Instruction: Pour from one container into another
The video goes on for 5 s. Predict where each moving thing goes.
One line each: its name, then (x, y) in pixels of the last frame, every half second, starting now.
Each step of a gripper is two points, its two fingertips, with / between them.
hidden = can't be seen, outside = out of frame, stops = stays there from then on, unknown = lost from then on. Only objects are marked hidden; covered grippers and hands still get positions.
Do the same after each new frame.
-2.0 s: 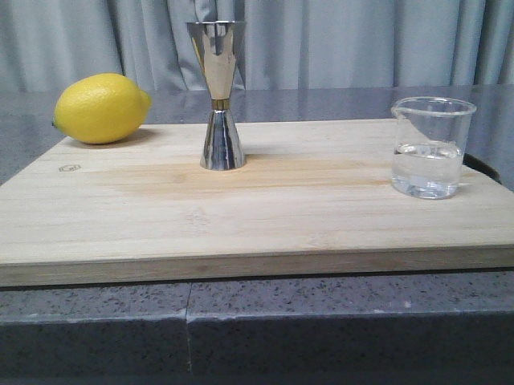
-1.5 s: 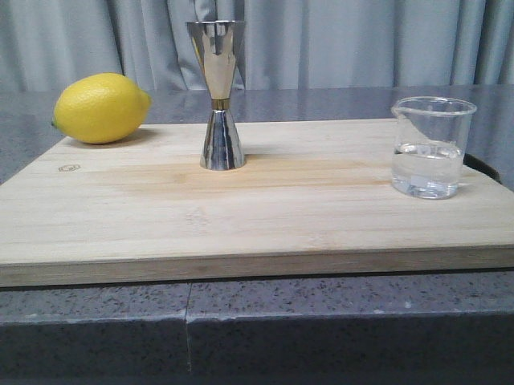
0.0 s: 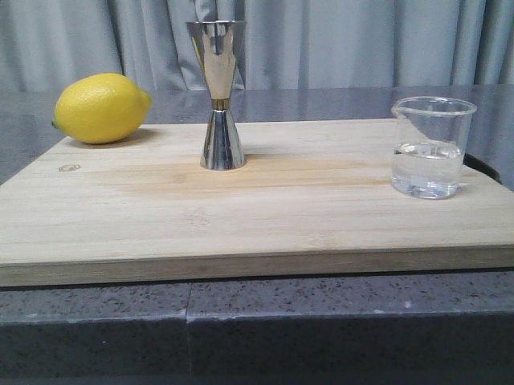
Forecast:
steel jigger: (219, 95) (219, 95) (219, 95) (219, 95) (219, 95) (219, 95) (219, 95) (219, 95) (219, 93) (220, 84) (222, 64)
yellow lemon: (101, 108) (101, 108) (101, 108) (101, 108) (101, 108) (101, 108) (101, 108) (98, 108) (85, 110) stops
robot's left gripper: outside outside outside outside outside (107, 77)/(127, 74) (203, 108)/(220, 111) (244, 96)/(256, 95) (257, 100)/(265, 100) (260, 94)/(265, 93) (261, 72)/(266, 71)

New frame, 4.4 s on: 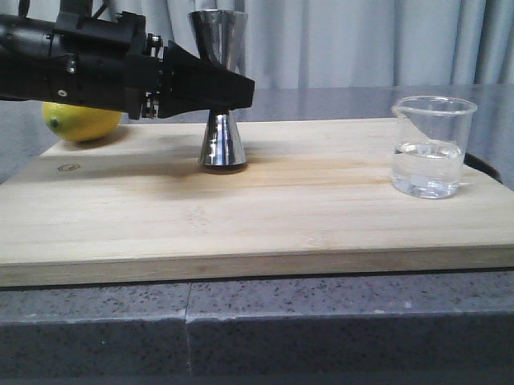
steel jigger: (220, 88) (222, 64) stops
robot's left gripper: (259, 96)/(264, 95) (261, 73)/(266, 72) stops
robot's right gripper: outside outside outside (461, 23)/outside (390, 68)/(456, 45) (395, 129)/(463, 104) (377, 171)/(439, 149) (387, 163)/(428, 149) outside outside outside

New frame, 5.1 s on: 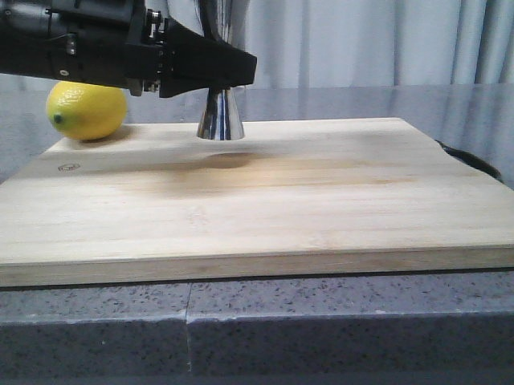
small glass beaker: hidden hidden hidden hidden hidden hidden hidden hidden hidden (468, 16) (411, 92)
robot's right gripper: outside outside outside outside outside outside outside outside outside (454, 23)/(493, 14) (388, 109)/(420, 98)

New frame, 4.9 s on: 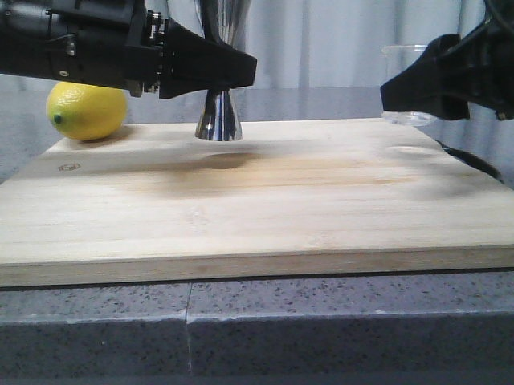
steel jigger: (221, 66) (221, 66) (221, 66) (221, 66) (221, 66) (221, 66) (222, 70) (222, 74) (223, 81) (223, 88) (223, 95)
small glass beaker: (410, 85) (410, 116) (404, 117) stops
robot's left gripper: (261, 72)/(266, 74) (261, 72)/(266, 74) (261, 72)/(266, 74) (261, 72)/(266, 74) (261, 72)/(266, 74) (261, 72)/(266, 74) (261, 72)/(266, 74) (262, 79)/(266, 81) (262, 96)/(266, 98) stops
robot's right gripper: (390, 101)/(423, 90) (384, 136)/(415, 126) (384, 149)/(436, 135) (473, 117)/outside outside outside stops

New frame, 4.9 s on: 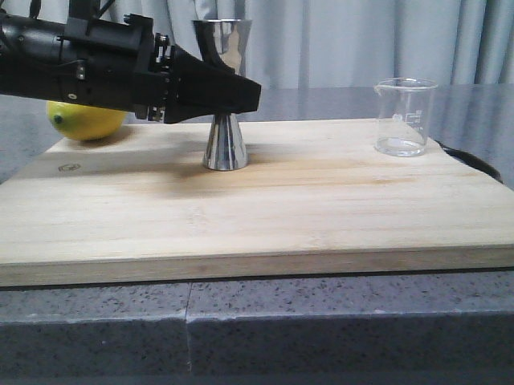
robot's left gripper: (262, 95)/(269, 99) (257, 91)/(270, 98) (174, 49)/(187, 64) outside outside stops

